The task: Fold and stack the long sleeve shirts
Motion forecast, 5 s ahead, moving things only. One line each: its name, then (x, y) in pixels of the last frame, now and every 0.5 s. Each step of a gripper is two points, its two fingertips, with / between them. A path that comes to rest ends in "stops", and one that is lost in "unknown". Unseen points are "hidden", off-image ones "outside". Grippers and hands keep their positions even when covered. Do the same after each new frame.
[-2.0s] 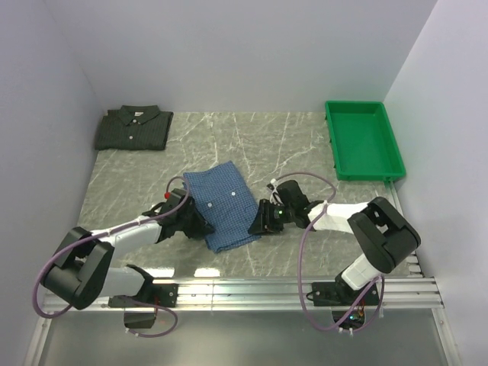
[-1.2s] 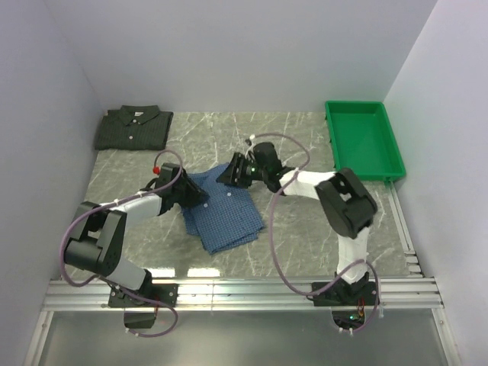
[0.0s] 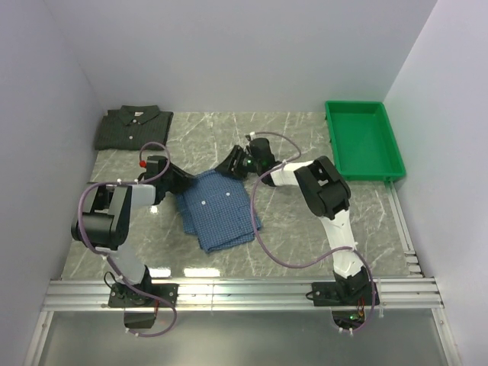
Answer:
blue checked shirt: (218, 210) (217, 207) (217, 207) (217, 207) (215, 206) (210, 201) (210, 198) (211, 198) (209, 198) stops
robot's left gripper: (191, 183)/(195, 177) (186, 178)/(194, 167) (210, 230)/(218, 222) (199, 226)/(212, 216) (196, 224)/(208, 216) (178, 190)/(194, 181) (164, 210)/(182, 193) (182, 231)/(194, 218) (184, 220)/(184, 220) (163, 204)/(180, 192) (196, 200)/(222, 201)
robot's right gripper: (216, 169)/(222, 173) (231, 166)/(238, 170) (242, 216)/(247, 219) (252, 218)/(259, 220) (252, 223)/(257, 223) (204, 241)/(207, 240) (231, 196)/(246, 193) (246, 183)/(261, 183) (249, 199)/(252, 200) (230, 218)/(242, 219) (258, 203)/(276, 207)

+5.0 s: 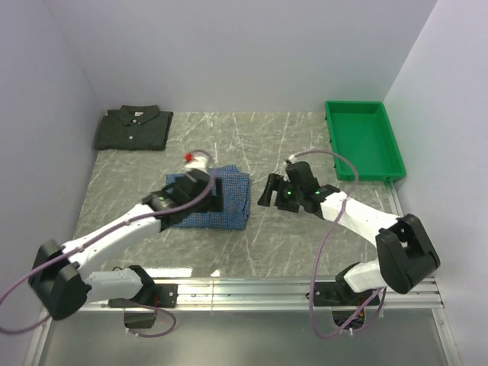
blue checked shirt: (207, 198) (207, 198) (207, 198) (209, 199) (212, 200) (217, 203) (234, 202) (268, 189) (332, 151) (288, 187) (260, 208)
robot's left gripper: (196, 200)/(222, 201) (232, 216)/(249, 229) (238, 222)/(241, 224) (243, 218)/(244, 218) (245, 221)/(245, 221) (251, 225)/(251, 225) (246, 220)/(263, 226) (189, 185)/(213, 181) (159, 202)/(182, 195) (152, 199)/(176, 191) (143, 194)/(167, 183)
robot's right gripper: (258, 203)/(276, 207) (283, 202)/(302, 211) (281, 204)/(297, 214) (254, 207)/(267, 218) (238, 200)/(249, 213) (232, 205)/(239, 212) (244, 212)/(244, 212) (285, 188)/(285, 188) (313, 140)/(313, 140) (265, 192)/(265, 192) (247, 225)/(247, 221)

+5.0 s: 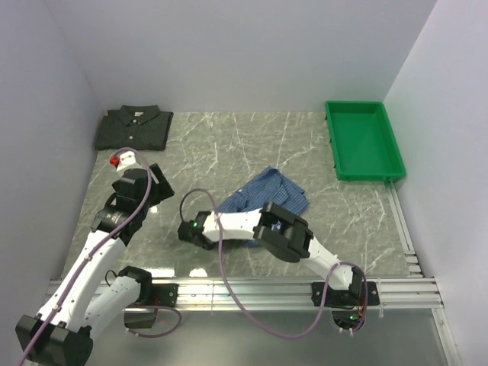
robot's left gripper: (144, 194)/(168, 184) (142, 192)/(165, 181) (142, 192)/(166, 181) (151, 192)/(175, 184) (195, 191)/(218, 194) (251, 213)/(267, 227) (250, 219)/(261, 229) (248, 219)/(248, 219) (221, 185)/(222, 185) (197, 195)/(214, 190) (196, 223)/(208, 215)
robot's right gripper: (247, 223)/(247, 220) (241, 237)/(240, 220) (233, 254)/(233, 235) (240, 251)/(247, 231) (278, 197)/(296, 192) (285, 193)/(297, 197) (285, 206)/(291, 211) (283, 204)/(289, 209) (283, 205)/(291, 210) (257, 202)/(268, 200) (225, 211)/(235, 205)

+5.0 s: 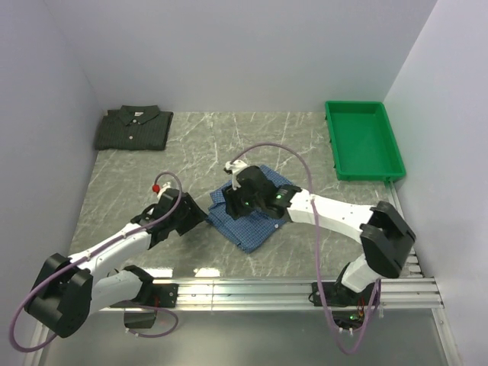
robot's left gripper: (195, 224)/(207, 216) (204, 223)/(211, 218) (210, 221)/(211, 220) (211, 220)/(211, 220) (211, 220)/(211, 220) (208, 221)/(209, 220) (194, 213)/(205, 203) (219, 209)/(222, 206) (213, 218)/(215, 216) (206, 190)/(220, 181) (220, 226)/(232, 220)
robot's right gripper: (226, 211)/(237, 205) (217, 216)/(226, 209) (216, 218)/(224, 211) (221, 215)/(221, 215) (216, 212)/(216, 212) (213, 222)/(216, 220) (220, 214)/(227, 209) (236, 235)/(242, 234) (243, 247)/(248, 247) (268, 199)/(274, 200) (280, 203)/(284, 207)

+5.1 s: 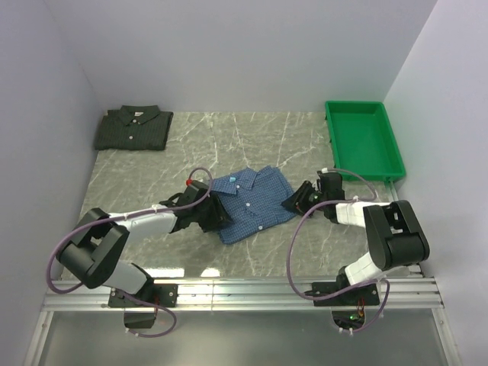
blue checked shirt: (252, 204) (251, 207) (250, 210) (248, 211) (246, 213) (270, 201) stops
dark striped shirt: (134, 129) (134, 129) (134, 129) (134, 129) (134, 129) (134, 129) (134, 129) (134, 129) (134, 129) (134, 129) (148, 150)
robot's left gripper: (222, 226)/(232, 221) (219, 221)/(233, 215) (218, 232)/(231, 227) (212, 234)/(228, 229) (211, 221)/(230, 215) (245, 200)/(264, 199) (176, 155)/(195, 139) (129, 168)/(133, 148) (122, 154)/(123, 138) (128, 147)/(128, 145) (137, 163)/(137, 163)
robot's right gripper: (282, 204)/(286, 207) (272, 176)/(276, 179) (255, 179)/(259, 183) (269, 172)/(274, 175) (268, 190)/(281, 192) (289, 191)/(307, 193) (290, 194)/(313, 195) (286, 197)/(309, 197) (284, 200)/(306, 199) stops

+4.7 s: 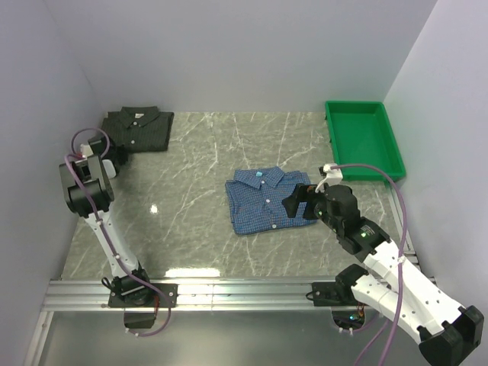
blue checked shirt: (271, 201) (271, 201) (271, 201) (271, 201) (271, 201) (271, 201) (270, 201) (242, 192) (205, 182) (173, 180) (162, 189)
dark striped shirt: (136, 130) (158, 168) (166, 185) (171, 196) stops
robot's left gripper: (130, 148)/(130, 148) (149, 188)/(149, 188) (159, 226)/(159, 214) (170, 207)/(181, 187) (216, 202)/(234, 189) (230, 210)/(246, 202) (235, 208)/(235, 208) (228, 193)/(228, 193) (186, 160)/(186, 160) (137, 175)/(137, 175) (124, 181)/(124, 181)
robot's right gripper: (283, 200)/(306, 199) (284, 199)/(306, 199) (285, 203)/(309, 205) (301, 189)/(323, 197) (298, 192)/(319, 199) (296, 195)/(315, 200) (296, 200)/(301, 201) (291, 194)/(291, 194) (254, 173)/(254, 173) (203, 189)/(203, 189) (192, 195)/(192, 195)

